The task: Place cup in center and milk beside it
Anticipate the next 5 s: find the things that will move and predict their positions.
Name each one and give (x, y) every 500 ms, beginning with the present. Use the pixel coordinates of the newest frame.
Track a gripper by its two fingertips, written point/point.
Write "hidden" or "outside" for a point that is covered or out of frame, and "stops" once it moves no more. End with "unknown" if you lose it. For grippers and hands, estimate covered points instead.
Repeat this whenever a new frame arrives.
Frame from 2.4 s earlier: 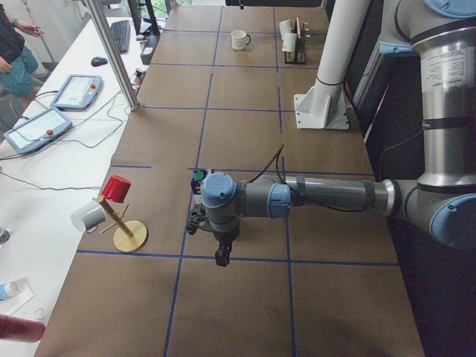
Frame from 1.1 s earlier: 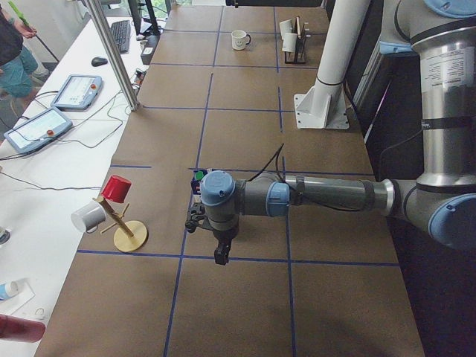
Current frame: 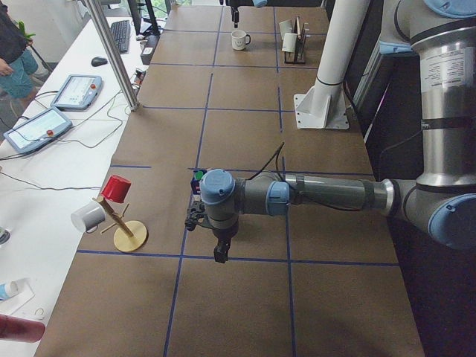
white mug with black handle: (240, 40) (240, 40) (240, 40) (237, 44) (229, 53) (221, 61) (221, 77) (221, 94) stops
robot's left gripper: (225, 259)/(233, 233) (225, 259)/(233, 233) (225, 259)/(233, 234) (225, 259)/(233, 234) (224, 258)/(233, 233) (216, 253)/(226, 229) (206, 248)/(218, 224) stops
robot's right gripper: (237, 29)/(235, 23) (238, 34)/(235, 28) (240, 39)/(237, 33) (239, 38)/(238, 38) (230, 39)/(230, 39) (220, 56)/(220, 56) (221, 81)/(222, 80) (223, 90)/(223, 89) (222, 93)/(222, 92) (219, 94)/(222, 89) (205, 75)/(209, 67)

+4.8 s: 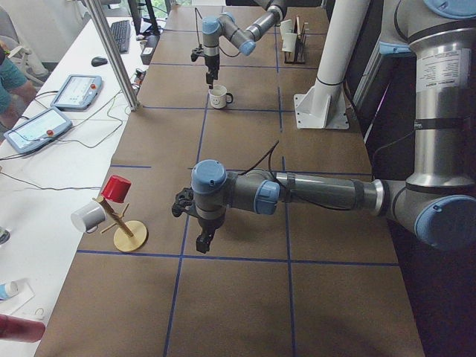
blue and white milk carton: hidden hidden hidden hidden (204, 190) (204, 190) (204, 190) (202, 183) (197, 155) (199, 124) (208, 104)
robot's left gripper: (206, 249)/(218, 225) (205, 249)/(217, 225) (202, 245)/(214, 222) (188, 214)/(197, 191) (186, 181)/(192, 161) (194, 183)/(200, 164) (198, 189)/(205, 171) (199, 188)/(204, 173) (190, 159)/(192, 151) (198, 117)/(199, 111) (207, 97)/(208, 92)
robot's right gripper: (212, 87)/(216, 79) (202, 56)/(204, 48) (207, 24)/(206, 16) (226, 9)/(223, 2) (228, 9)/(226, 2) stops

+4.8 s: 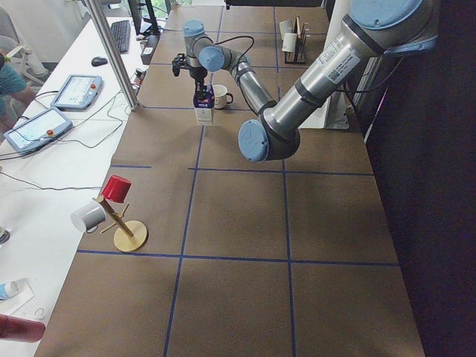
blue and white milk carton: (204, 105) (212, 103) (218, 102) stops
robot's left gripper: (202, 102)/(202, 97) (214, 97)/(214, 92) (216, 98)/(217, 92) (213, 94)/(214, 82) (199, 108)/(205, 95) (184, 165)/(196, 147) (201, 227)/(212, 203) (223, 259)/(230, 232) (225, 266)/(232, 240) stops
robot's right gripper: (229, 9)/(227, 2) (230, 9)/(228, 2) (230, 10)/(228, 2) (230, 10)/(228, 2) (232, 10)/(230, 3) (239, 7)/outside (243, 5)/outside stops

